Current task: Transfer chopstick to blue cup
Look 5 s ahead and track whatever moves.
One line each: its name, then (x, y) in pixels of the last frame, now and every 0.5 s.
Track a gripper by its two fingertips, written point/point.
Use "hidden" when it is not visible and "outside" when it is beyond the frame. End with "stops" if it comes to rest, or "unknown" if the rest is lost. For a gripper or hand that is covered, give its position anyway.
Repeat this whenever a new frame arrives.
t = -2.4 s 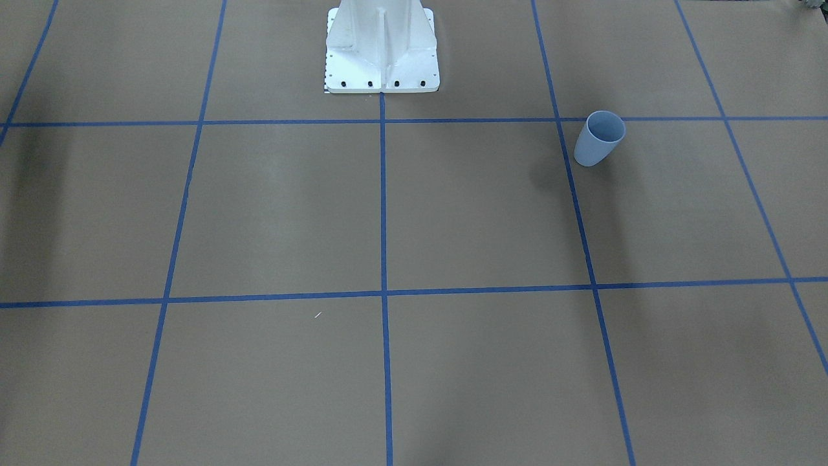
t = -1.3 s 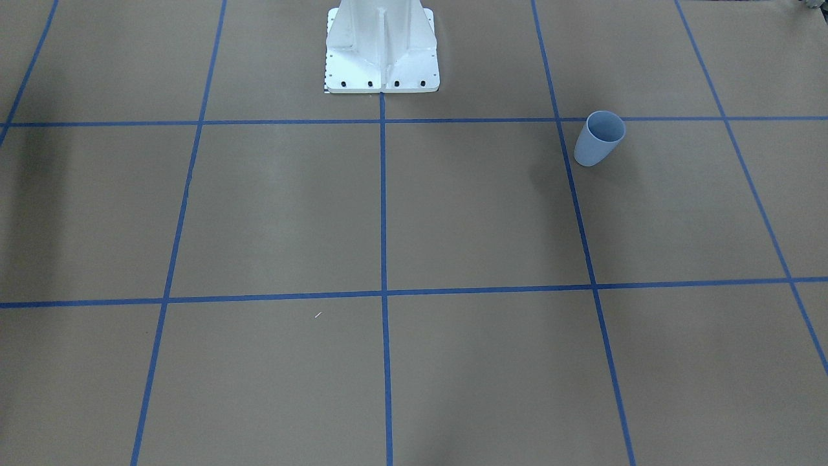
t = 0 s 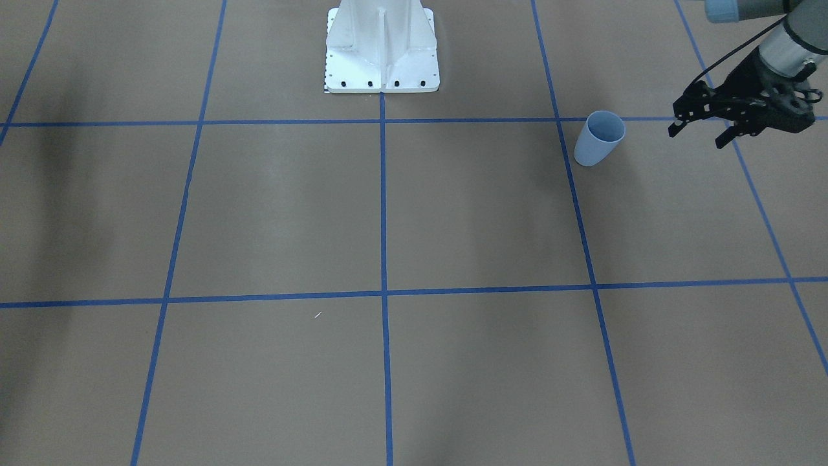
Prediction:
blue cup: (599, 138) (599, 138) (599, 138) (567, 142) (502, 151) (445, 161) (415, 178) (384, 195) stops
robot's left gripper: (715, 147)/(671, 136) (653, 142)/(612, 132) (637, 143)/(606, 135) (614, 138)/(612, 138) (568, 133)/(566, 132) (451, 162)/(448, 162) (402, 186)/(400, 186) (407, 186)/(388, 187) (501, 189)/(449, 185) (727, 237)/(670, 221) outside/(804, 224)

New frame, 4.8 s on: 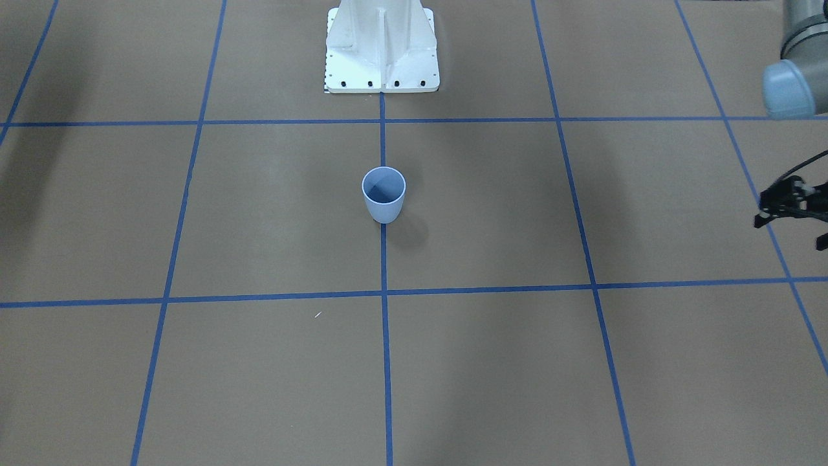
robot's left gripper: (826, 246)/(768, 225) outside/(809, 222) outside/(810, 220) outside/(810, 220) outside/(810, 220) outside/(810, 220) outside/(811, 217) outside outside outside outside
robot's right gripper: outside outside outside outside outside outside outside outside outside outside (224, 185)/(219, 182)

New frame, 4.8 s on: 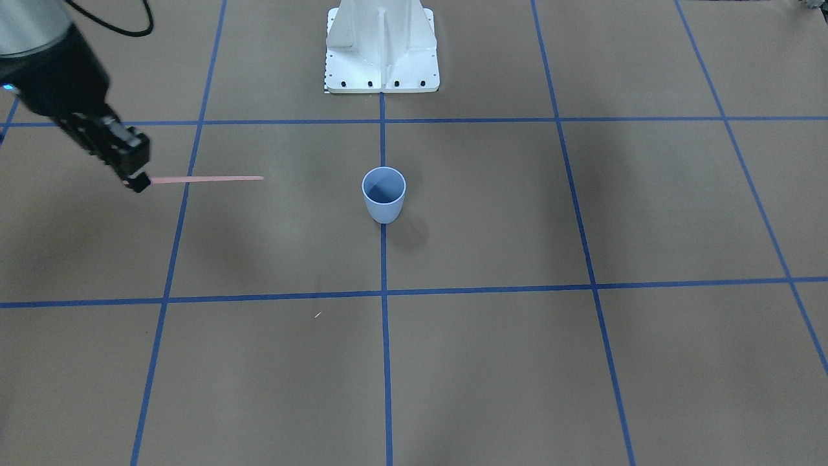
pink chopstick: (204, 179) (294, 175) (357, 176) (361, 180) stops
robot's right gripper: (132, 192)/(127, 190) (281, 179)/(277, 176) (320, 180)/(316, 178) (335, 183)/(330, 181) (352, 187)/(326, 174) (322, 205)/(265, 184) (127, 253)/(50, 241) outside outside outside outside

